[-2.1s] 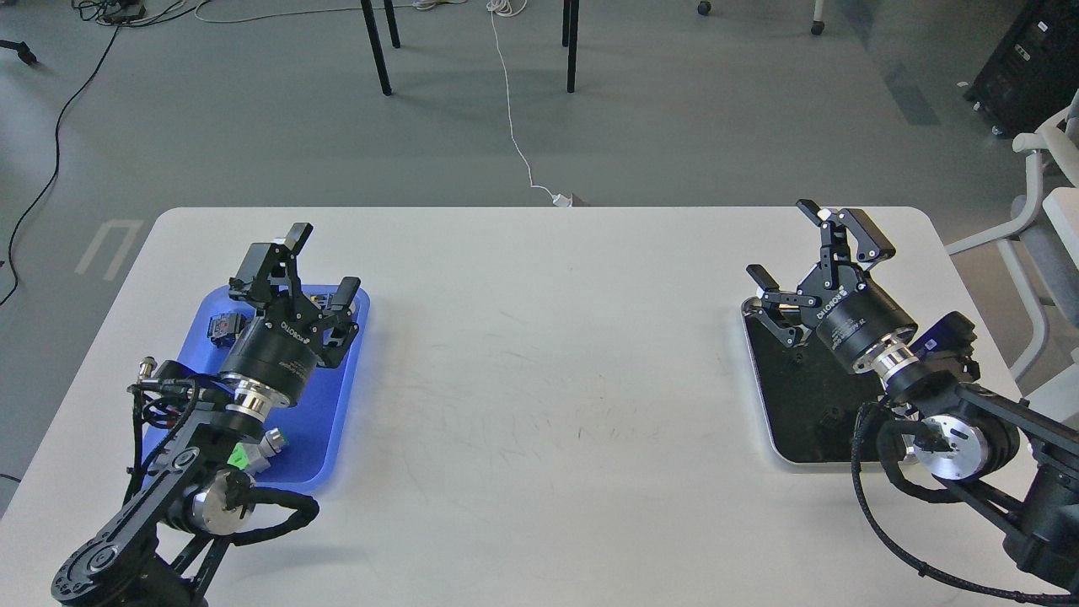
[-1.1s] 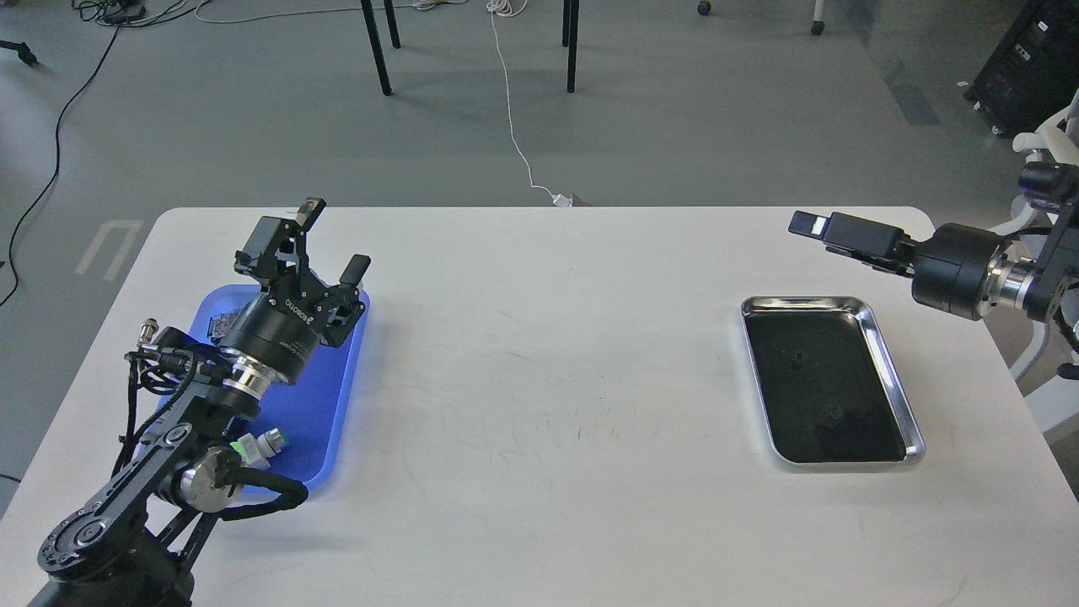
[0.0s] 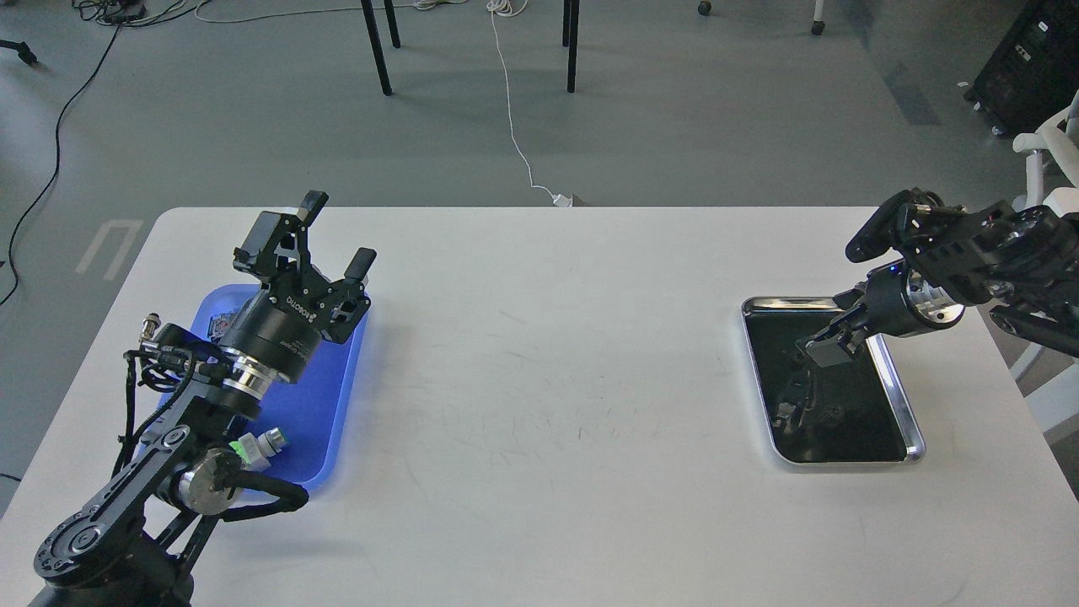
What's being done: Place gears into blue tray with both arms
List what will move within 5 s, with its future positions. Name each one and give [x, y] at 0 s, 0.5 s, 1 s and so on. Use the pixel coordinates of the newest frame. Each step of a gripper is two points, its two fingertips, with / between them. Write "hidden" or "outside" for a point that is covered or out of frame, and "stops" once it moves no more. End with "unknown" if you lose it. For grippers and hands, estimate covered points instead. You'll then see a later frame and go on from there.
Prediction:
small black gear: [799, 357] [799, 357] [799, 357] [799, 357] [798, 358] [785, 345] [710, 294] [572, 354] [546, 405] [560, 407] [563, 408]
robot's right gripper: [806, 345]/[838, 308] [805, 364]/[832, 331] [797, 371]/[821, 341] [781, 370]/[803, 342] [789, 370]/[802, 354] [795, 363]/[800, 357] [705, 279]/[712, 273] [559, 366]/[563, 358] [545, 409]/[549, 399] [560, 411]/[564, 401] [557, 418]/[566, 399]

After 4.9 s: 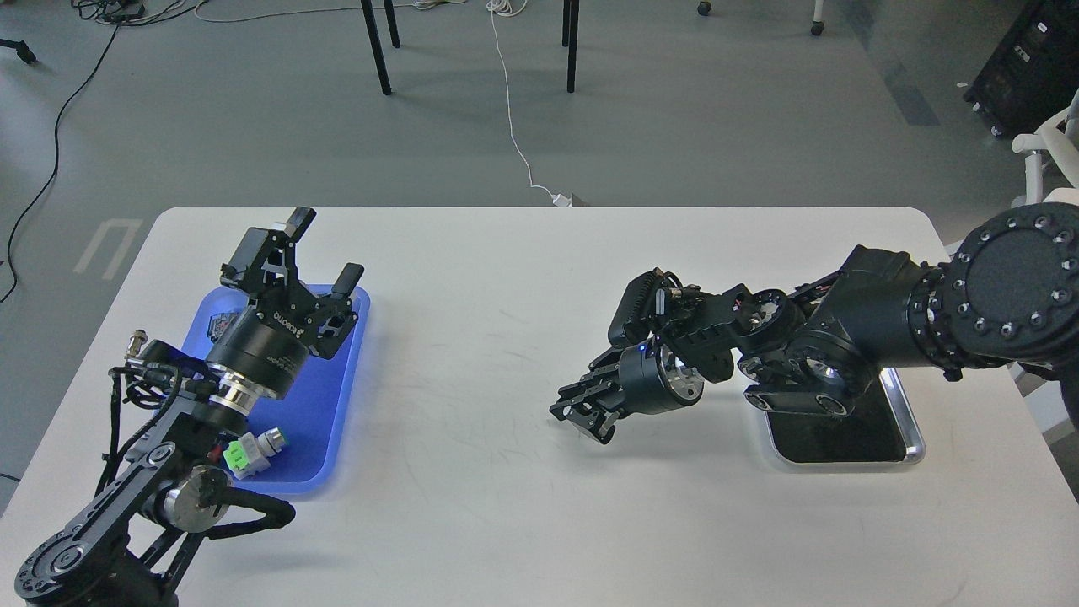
robot's left gripper: [306, 213]/[354, 265] [301, 212]/[349, 264] [297, 209]/[345, 261] [294, 187]/[338, 240] [476, 251]/[469, 277] [607, 414]/[579, 355] [603, 427]/[581, 377] [580, 423]/[568, 397] [574, 413]/[571, 408] [470, 339]/[467, 332] [294, 366]/[290, 358]
robot's right gripper: [558, 415]/[565, 401] [550, 424]/[574, 380] [494, 351]/[537, 321] [659, 159]/[664, 214] [823, 167]/[771, 230] [856, 176]/[799, 236] [865, 173]/[807, 232] [865, 172]/[808, 231] [867, 171]/[808, 231] [866, 167]/[807, 227] [848, 166]/[790, 226]

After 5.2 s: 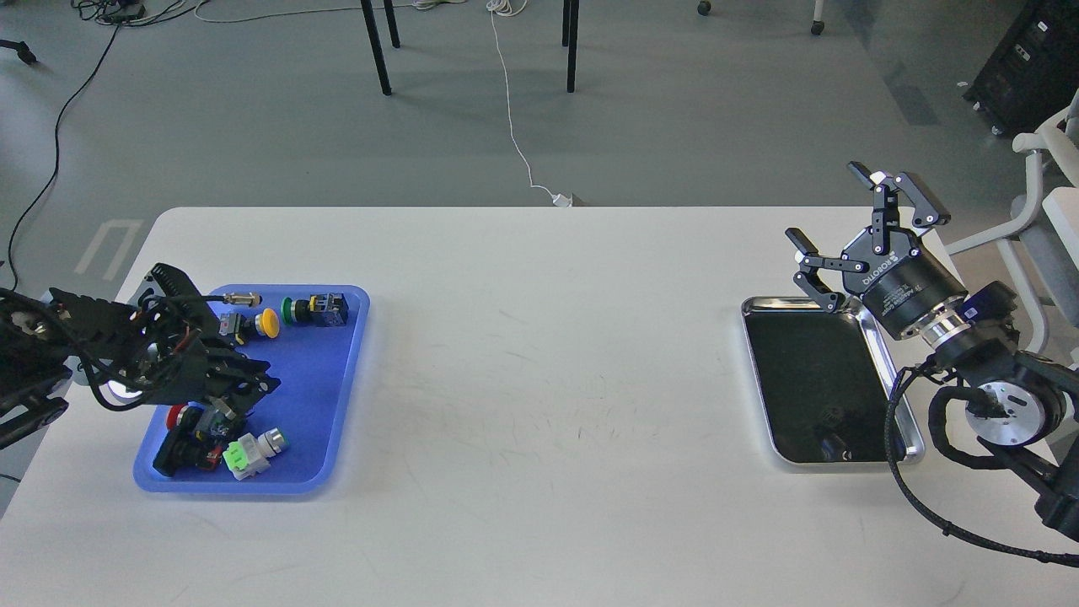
robot's left gripper: [274, 383]/[269, 376] [270, 386]/[255, 366] [299, 363]/[267, 317] [490, 181]/[456, 185] [386, 188]/[409, 237] [372, 214]/[403, 268] [373, 216]/[405, 270] [364, 224]/[396, 277] stops
robot's right gripper: [850, 166]/[792, 226] [848, 172]/[791, 232] [850, 171]/[793, 231] [835, 179]/[781, 239] [793, 222]/[761, 284] [795, 316]/[831, 330] [831, 410]/[875, 375] [804, 421]/[836, 385] [820, 425]/[844, 397] [826, 422]/[839, 407] [826, 422]/[833, 414]

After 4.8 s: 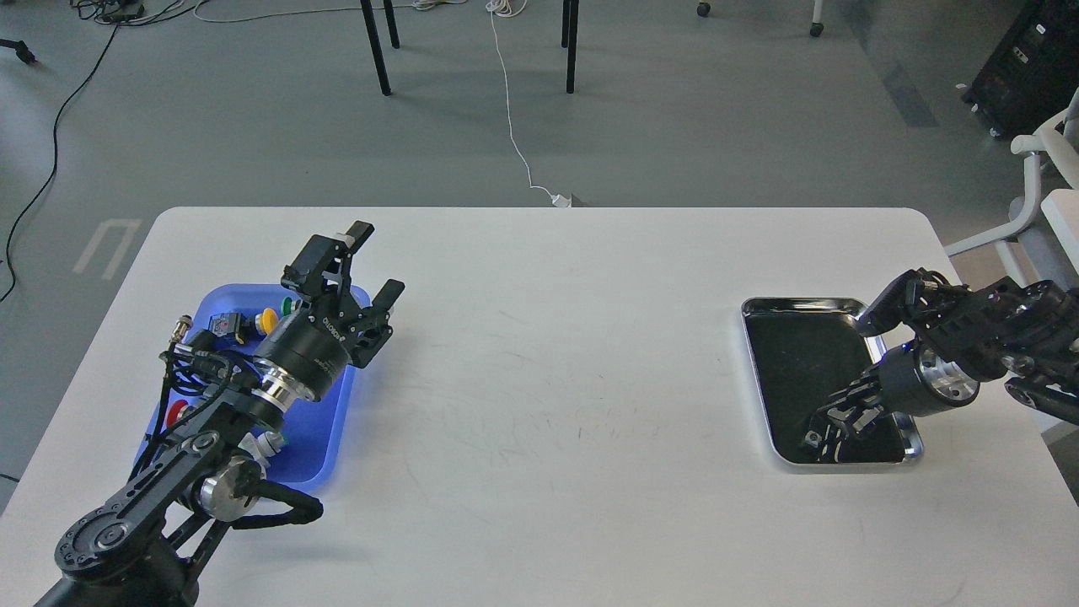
small black gear: [831, 413] [764, 406] [671, 396] [579, 386] [562, 416] stops
robot's left gripper: [363, 227]/[396, 281] [363, 226]/[396, 280] [366, 222]/[399, 276] [365, 214]/[400, 268] [360, 219]/[396, 272] [358, 222]/[394, 276] [358, 221]/[395, 274] [366, 204]/[400, 255] [576, 366]/[538, 341] [599, 415]/[575, 360] [578, 424]/[560, 383]
robot's right gripper: [827, 421]/[834, 413] [806, 375]/[813, 367] [655, 333]/[661, 324] [582, 388]/[587, 377] [562, 424]/[567, 412] [549, 437]/[569, 387] [563, 286]/[605, 271] [755, 188]/[733, 245] [858, 223]/[801, 276] stops

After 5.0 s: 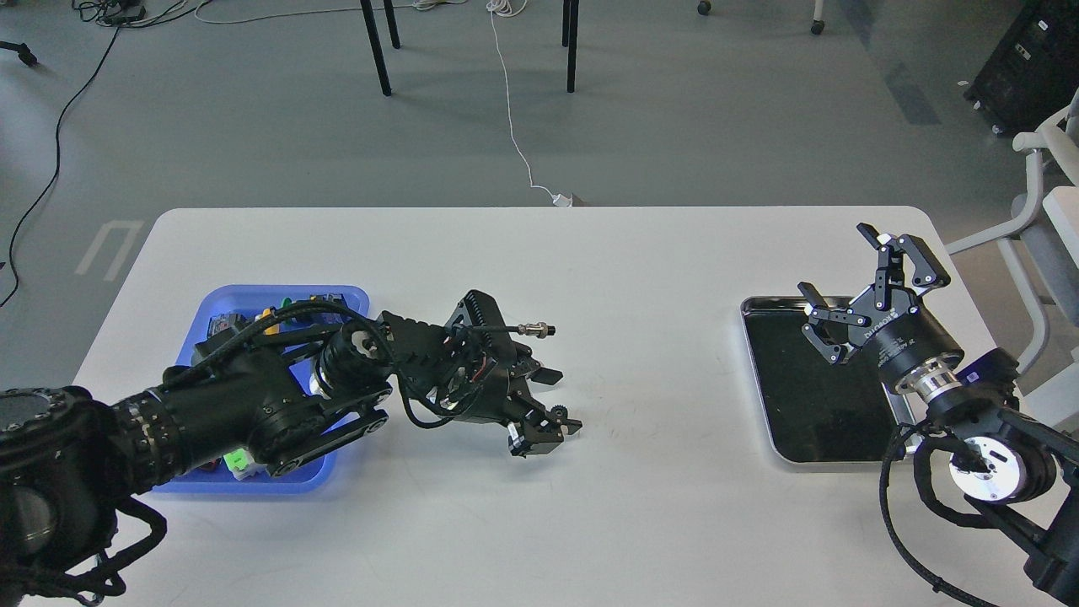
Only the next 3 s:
small black gear: [560, 413] [560, 413] [538, 396] [388, 302] [309, 367] [290, 374] [290, 374]
robot's left gripper: [578, 425]/[560, 384] [567, 421]/[558, 402] [561, 411]/[558, 405] [403, 297]/[399, 290] [316, 369]/[309, 361] [300, 383]/[269, 351] [346, 245]/[298, 227]

